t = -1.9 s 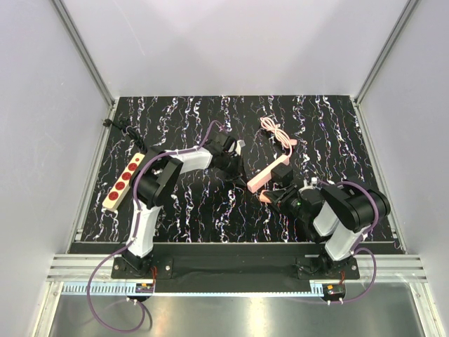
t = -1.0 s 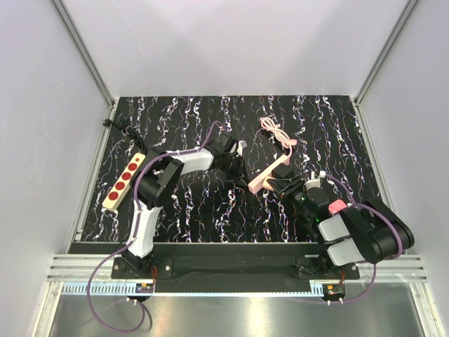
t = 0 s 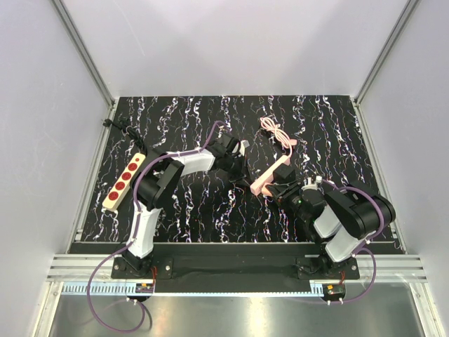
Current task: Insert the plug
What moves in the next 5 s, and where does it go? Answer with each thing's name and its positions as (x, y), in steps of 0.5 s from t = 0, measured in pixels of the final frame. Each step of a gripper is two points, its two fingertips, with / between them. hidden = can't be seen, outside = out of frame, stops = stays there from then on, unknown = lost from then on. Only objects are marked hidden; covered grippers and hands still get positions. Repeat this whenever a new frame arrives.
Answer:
pink power strip: (270, 175) (272, 175) (272, 174) (272, 172) (266, 169) (256, 165) (247, 166) (245, 166) (245, 166) hidden hidden
black cube adapter: (284, 174) (286, 173) (286, 173) (285, 167) (277, 160) (262, 153) (250, 152) hidden hidden (242, 154) (242, 154)
small peach plug: (267, 190) (269, 189) (269, 188) (271, 184) (269, 177) (256, 172) (246, 175) hidden hidden hidden hidden
robot's left gripper: (254, 185)/(254, 185) (257, 186)/(257, 186) (259, 184)/(259, 184) (262, 184)/(262, 184) (259, 187)/(262, 186) (239, 181)/(247, 179) (186, 151)/(195, 148) (173, 154)/(182, 151) stops
robot's right gripper: (267, 186)/(269, 190) (268, 185)/(270, 190) (269, 184)/(270, 189) (270, 181)/(272, 186) (269, 175)/(274, 179) (251, 169)/(256, 172) (241, 172)/(247, 173) (240, 173)/(247, 173) (239, 174)/(246, 175) stops

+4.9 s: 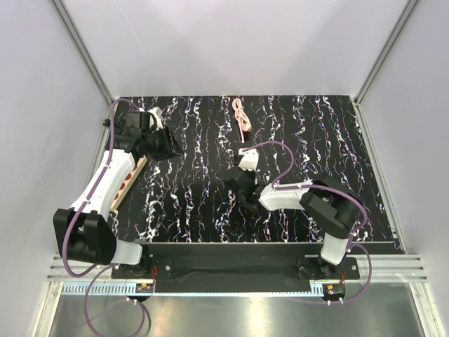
pink power strip: hidden hidden (243, 166) (243, 166) (250, 166) (250, 166) (250, 166) (254, 166) stops
black cube adapter: (242, 154) (242, 154) hidden hidden hidden hidden (250, 152) stops
robot's left gripper: (176, 155)/(183, 153) (176, 157)/(183, 155) (175, 157)/(184, 155) (175, 159)/(184, 156) (175, 159)/(184, 156) (175, 159)/(184, 156) (156, 158)/(169, 151) (101, 172)/(111, 158) (108, 190)/(116, 180) (118, 183)/(122, 178) (120, 182)/(125, 177)
robot's right gripper: (238, 177)/(245, 177) (238, 177)/(245, 177) (240, 176)/(247, 176) (237, 175)/(249, 175) (246, 178)/(264, 178) (250, 175)/(261, 174) (233, 177)/(241, 175) (246, 183)/(250, 182) (251, 180)/(254, 179) (253, 163)/(254, 163) (260, 172)/(260, 172)

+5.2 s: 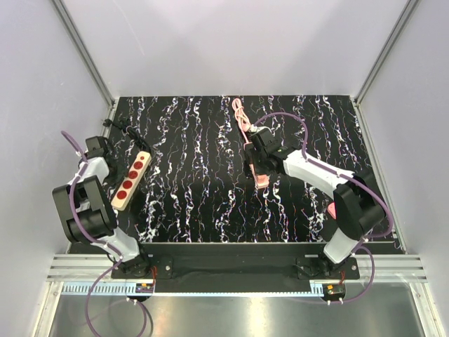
cream power strip with red sockets: (131, 181) (139, 181) (147, 180) stops
square pink plug: (338, 209) (338, 209) (338, 209) (338, 209) (338, 209) (336, 208) (337, 207) (338, 206) (338, 206) (339, 207) (316, 207)
robot's left gripper: (123, 183)/(128, 177) (130, 188)/(137, 181) (148, 165)/(163, 155) (180, 153)/(202, 152) (184, 161)/(206, 160) (183, 160)/(205, 159) (181, 158)/(202, 157) (174, 163)/(195, 159) (176, 163)/(197, 160) (170, 164)/(192, 161) (169, 163)/(192, 160)
robot's right gripper: (259, 171)/(259, 171) (260, 163)/(271, 162) (296, 156)/(320, 164) (327, 188)/(345, 206) (334, 193)/(348, 209) (331, 205)/(341, 215) (324, 193)/(331, 201) (319, 178)/(329, 186) (332, 192)/(348, 206) (333, 193)/(348, 206) (322, 190)/(332, 198)

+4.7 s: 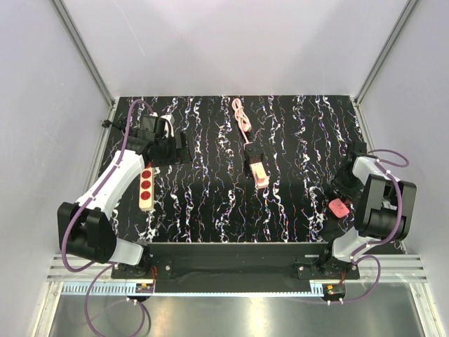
square pink plug: (339, 208) (300, 207) (276, 209) (270, 212) (264, 214) (241, 214) (238, 214) (237, 213) (231, 214) (229, 213) hidden
robot's left gripper: (170, 164)/(192, 161) (169, 162)/(191, 159) (168, 160)/(190, 158) (175, 162)/(192, 156) (174, 160)/(191, 156) (170, 169)/(188, 164) (172, 176)/(189, 171) (174, 176)/(192, 171) stops
robot's right gripper: (332, 192)/(345, 203) (298, 189)/(307, 196) (255, 192)/(266, 200) (262, 199)/(281, 205) (258, 211)/(276, 215) (222, 217)/(239, 223) (237, 214)/(256, 212) (233, 218)/(249, 214) (229, 219)/(242, 213) (231, 220)/(245, 212) (232, 221)/(247, 209)

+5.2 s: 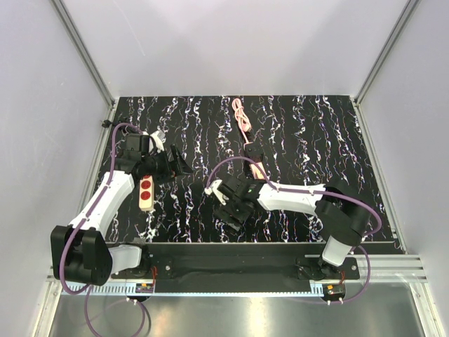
square pink plug: hidden (230, 209) (229, 205) (224, 198) (224, 198) (223, 199) (221, 199) (216, 196) (207, 182) (205, 173) (210, 177)
robot's left gripper: (176, 179)/(192, 172) (175, 178)/(192, 172) (174, 178)/(191, 171) (174, 178)/(191, 171) (175, 177)/(191, 171) (175, 177)/(191, 170) (173, 176)/(189, 169) (165, 178)/(180, 168) (177, 180)/(190, 173) (188, 177)/(201, 170) (184, 181)/(198, 173)
robot's right gripper: (232, 226)/(243, 209) (230, 220)/(238, 203) (226, 216)/(234, 198) (216, 203)/(231, 189) (221, 209)/(234, 192) (228, 208)/(236, 190) (226, 206)/(232, 191) (224, 202)/(229, 191) (209, 185)/(220, 180) (209, 175)/(209, 175) (217, 171)/(226, 168)

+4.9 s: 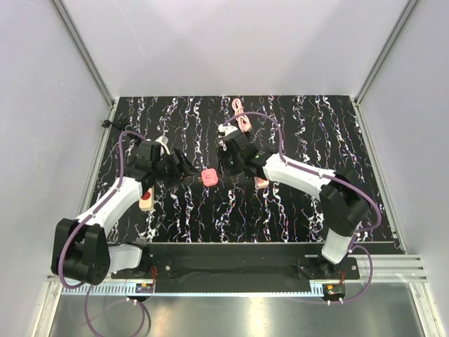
square pink plug: (210, 177) (209, 177) (208, 182) (210, 188) hidden hidden hidden hidden (207, 189) (210, 189) (211, 185)
robot's left gripper: (185, 180)/(199, 172) (196, 163)/(200, 160) (205, 173)/(207, 173) (201, 182)/(203, 181) (200, 184)/(201, 184) (199, 187)/(200, 186) (186, 178)/(197, 173) (199, 182)/(206, 178) (206, 185)/(211, 182) (210, 187)/(214, 183) (211, 182)/(216, 177)
robot's right gripper: (218, 171)/(225, 169) (217, 178)/(229, 177) (212, 188)/(230, 180) (208, 197)/(224, 185) (209, 194)/(221, 184) (208, 191)/(219, 182) (215, 194)/(225, 184) (211, 195)/(219, 183) (210, 195)/(218, 184) (212, 196)/(221, 184) (212, 190)/(221, 178)

